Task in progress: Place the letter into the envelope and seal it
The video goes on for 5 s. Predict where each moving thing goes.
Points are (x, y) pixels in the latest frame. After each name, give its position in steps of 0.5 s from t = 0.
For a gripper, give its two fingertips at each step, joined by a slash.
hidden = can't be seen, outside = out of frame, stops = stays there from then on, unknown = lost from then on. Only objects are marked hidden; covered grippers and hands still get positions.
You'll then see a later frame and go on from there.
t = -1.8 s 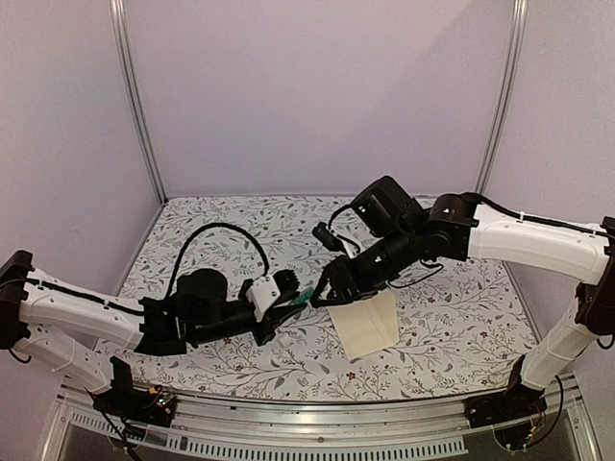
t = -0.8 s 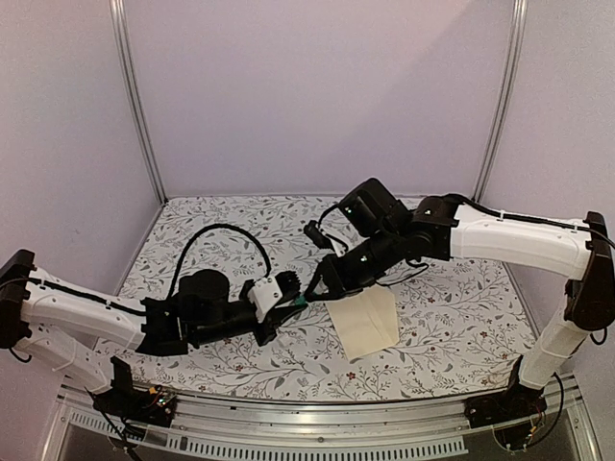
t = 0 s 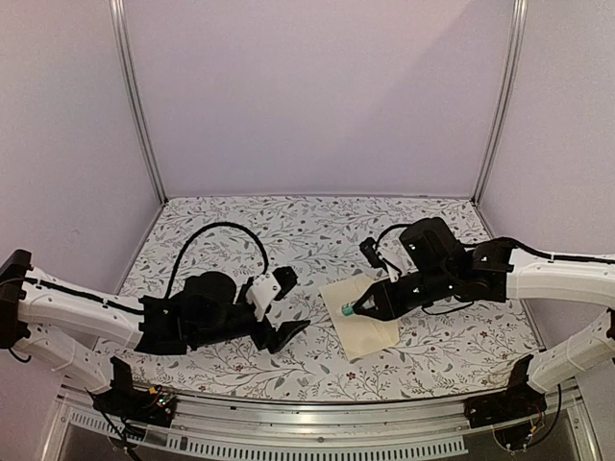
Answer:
green and white glue stick: (355, 306) (360, 303) (362, 300) (362, 301) (362, 301) (361, 303) (354, 313) (347, 320) (342, 324) stops
robot's left gripper: (287, 291)/(308, 323) (267, 325)/(286, 345) (272, 340)/(287, 353) (275, 342)/(285, 351) (278, 340)/(286, 349) (283, 342)/(288, 348) (307, 332)/(309, 340) (312, 327)/(311, 337) (314, 331)/(313, 341) stops
robot's right gripper: (357, 308)/(360, 306) (363, 304)/(367, 302) (366, 301)/(369, 299) (366, 302)/(369, 300) (366, 302)/(369, 300) (366, 302)/(369, 301) (361, 314)/(362, 312) (360, 321)/(360, 318) (354, 324)/(354, 321) stops

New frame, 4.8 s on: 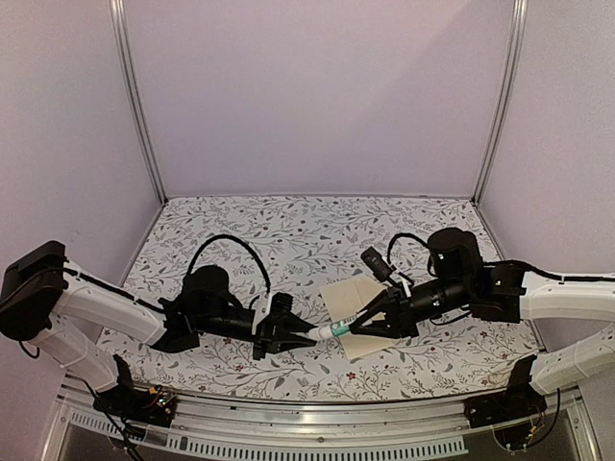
green and white glue stick: (339, 327) (338, 327) (337, 327) (332, 325) (325, 322) (313, 325) (301, 341) (297, 352) (299, 354) (300, 349) (305, 341)
white glue stick cap: (316, 334) (317, 334) (317, 333) (314, 331) (308, 327) (298, 330) (288, 347) (283, 357) hidden hidden (293, 339)
robot's left gripper: (316, 331)/(315, 341) (316, 332)/(315, 342) (316, 332)/(315, 341) (316, 328)/(316, 337) (313, 326)/(314, 335) (297, 328)/(299, 337) (283, 339)/(285, 348) (283, 365)/(283, 374) (287, 362)/(286, 376) (306, 320)/(305, 353) (297, 307)/(300, 344)
robot's right gripper: (352, 326)/(352, 324) (350, 327)/(351, 325) (348, 326)/(349, 324) (345, 323)/(346, 321) (336, 324)/(337, 322) (315, 323)/(317, 323) (299, 337)/(302, 338) (298, 362)/(300, 359) (297, 362)/(299, 358) (289, 352)/(291, 349) (307, 339)/(310, 336)

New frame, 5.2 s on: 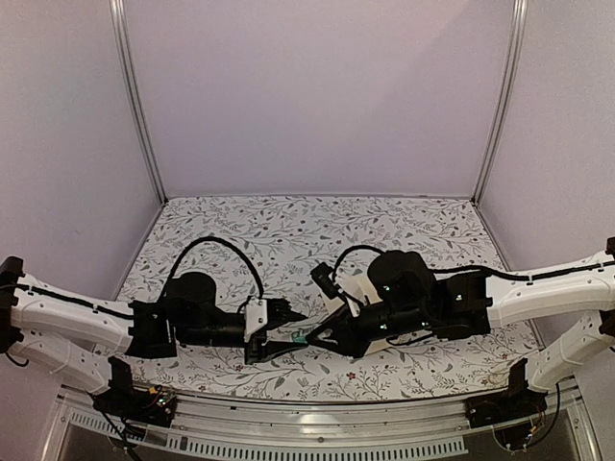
green and white glue stick: (307, 337) (308, 336) (311, 335) (313, 333) (286, 336) (278, 340) stops
white glue stick cap: (293, 339) (294, 338) hidden hidden hidden hidden (270, 349) stops
robot's left gripper: (305, 320)/(308, 346) (316, 329)/(317, 350) (316, 333)/(317, 343) (315, 334)/(318, 342) (274, 337)/(280, 342) (268, 331)/(285, 343) (274, 319)/(296, 334) (316, 296)/(327, 304) (324, 308)/(333, 314) (328, 308)/(336, 314) (330, 308)/(337, 313)
robot's right gripper: (309, 338)/(312, 335) (312, 338)/(315, 335) (312, 339)/(317, 335) (339, 316)/(365, 302) (373, 315)/(403, 304) (382, 309)/(413, 299) (396, 293)/(423, 290) (418, 279)/(424, 281) (394, 297)/(394, 297) (380, 306)/(380, 306) (369, 313)/(369, 313)

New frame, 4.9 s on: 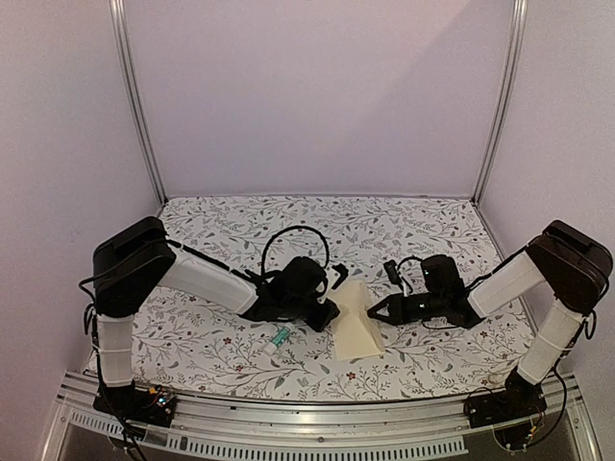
cream envelope: (353, 320) (353, 320) (353, 320) (353, 320) (352, 320) (348, 318) (346, 317) (344, 317) (341, 316) (346, 317) (351, 319)
robot's left gripper: (330, 308)/(337, 313) (331, 308)/(337, 313) (339, 309)/(343, 312) (357, 299)/(358, 300) (360, 296)/(360, 296) (356, 295)/(356, 295) stops
robot's right gripper: (370, 312)/(370, 312) (361, 316)/(361, 316) (359, 317)/(359, 317) (361, 318)/(361, 318) (361, 318)/(361, 318) (352, 305)/(352, 305) (352, 318)/(352, 318) (351, 325)/(351, 325) (343, 310)/(343, 310) (348, 330)/(348, 330) (354, 322)/(354, 322)

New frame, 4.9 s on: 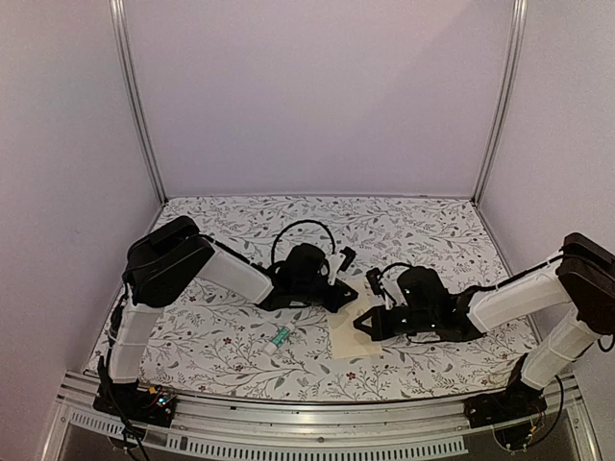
cream envelope: (351, 319) (349, 318) (352, 320) (352, 320) (351, 319) (351, 319) (351, 319) (344, 314) (340, 312) (347, 314) (345, 314)
robot's right gripper: (355, 324)/(355, 324) (355, 316)/(355, 316) (358, 322)/(358, 322) (358, 335)/(358, 335) (350, 314)/(350, 314) (352, 318)/(352, 318) (360, 327)/(360, 327) (347, 314)/(347, 314) (344, 310)/(344, 310) (356, 319)/(356, 319) (352, 313)/(352, 313)

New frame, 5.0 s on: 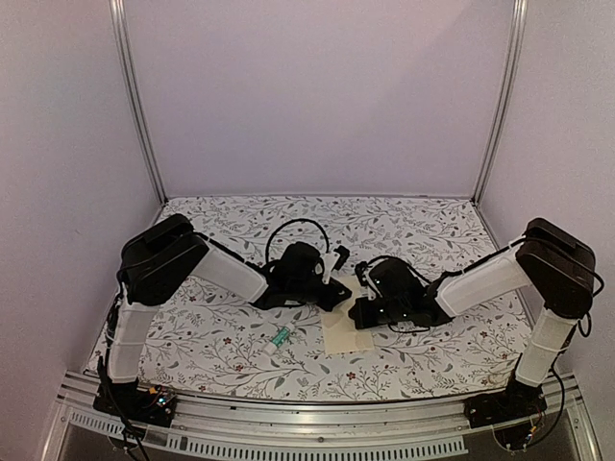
cream envelope: (345, 314) (337, 307) (341, 307) (358, 317) stops
robot's left gripper: (348, 294)/(348, 294) (346, 292)/(346, 292) (344, 292)/(344, 292) (341, 295)/(341, 295) (337, 297)/(337, 297) (349, 291)/(349, 291) (354, 296)/(354, 296) (352, 292)/(352, 292) (350, 290)/(351, 290) (325, 231)/(342, 240) (213, 212)/(242, 216)
robot's right gripper: (351, 312)/(351, 312) (342, 300)/(342, 300) (346, 302)/(346, 302) (361, 311)/(361, 311) (364, 313)/(364, 313) (361, 315)/(361, 315) (361, 315)/(361, 315) (369, 319)/(369, 319) (384, 326)/(384, 326) (379, 263)/(403, 261) (431, 222)/(462, 220)

